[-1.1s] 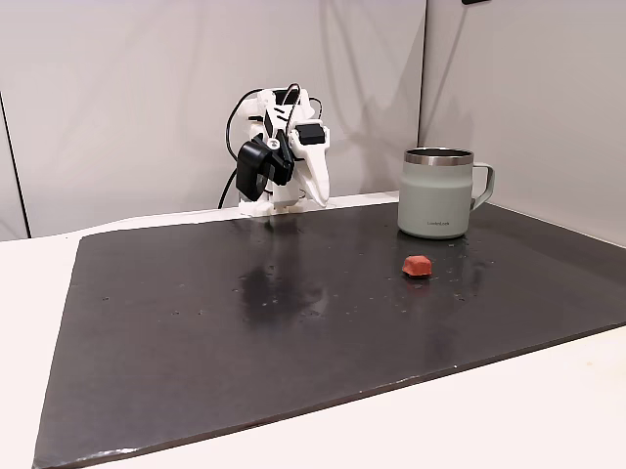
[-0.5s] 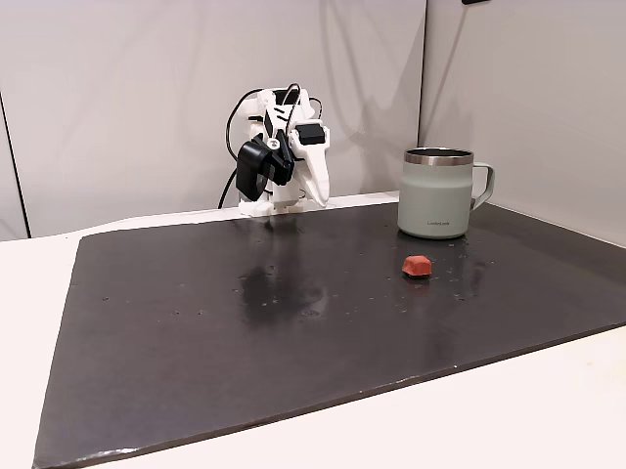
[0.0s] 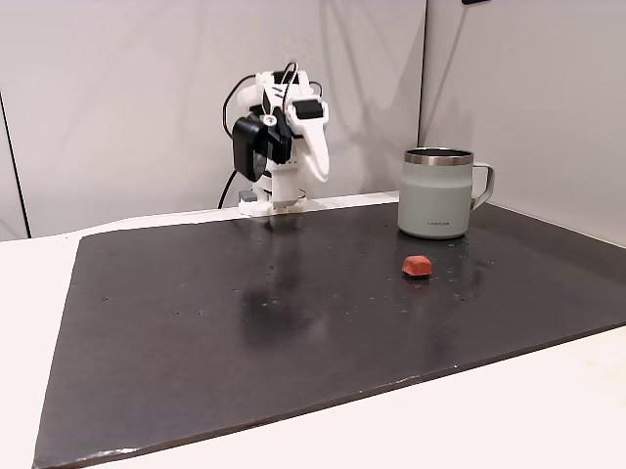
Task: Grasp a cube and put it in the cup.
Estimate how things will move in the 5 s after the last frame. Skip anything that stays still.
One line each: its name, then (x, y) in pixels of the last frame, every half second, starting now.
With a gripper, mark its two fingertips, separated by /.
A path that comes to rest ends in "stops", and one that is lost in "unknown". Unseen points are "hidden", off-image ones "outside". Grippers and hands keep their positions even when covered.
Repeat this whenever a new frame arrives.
gripper: (323, 182)/(323, 182) (365, 131)/(365, 131) (399, 146)/(399, 146) (416, 175)/(416, 175) (425, 192)/(425, 192) (426, 195)/(426, 195) (411, 211)/(429, 211) (407, 236)/(426, 243) (406, 255)/(426, 266) (409, 270)/(430, 283) (411, 273)/(430, 284)

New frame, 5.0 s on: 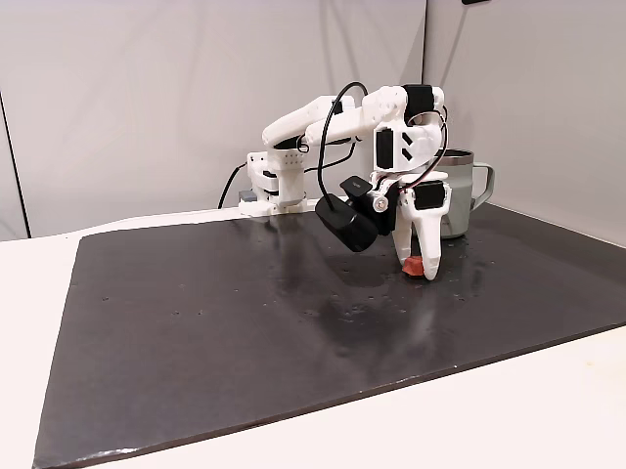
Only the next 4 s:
small red cube: (417, 266) (409, 263) (411, 215) (410, 151) (419, 116) (435, 105) (430, 126) (431, 135) (432, 149)
gripper: (411, 273)/(430, 284) (409, 272)/(418, 277) (416, 232)/(425, 234) (413, 155)/(421, 149) (421, 132)/(430, 126) (432, 116)/(443, 110) (427, 138)/(439, 135) (426, 142)/(438, 140) (427, 139)/(460, 134)

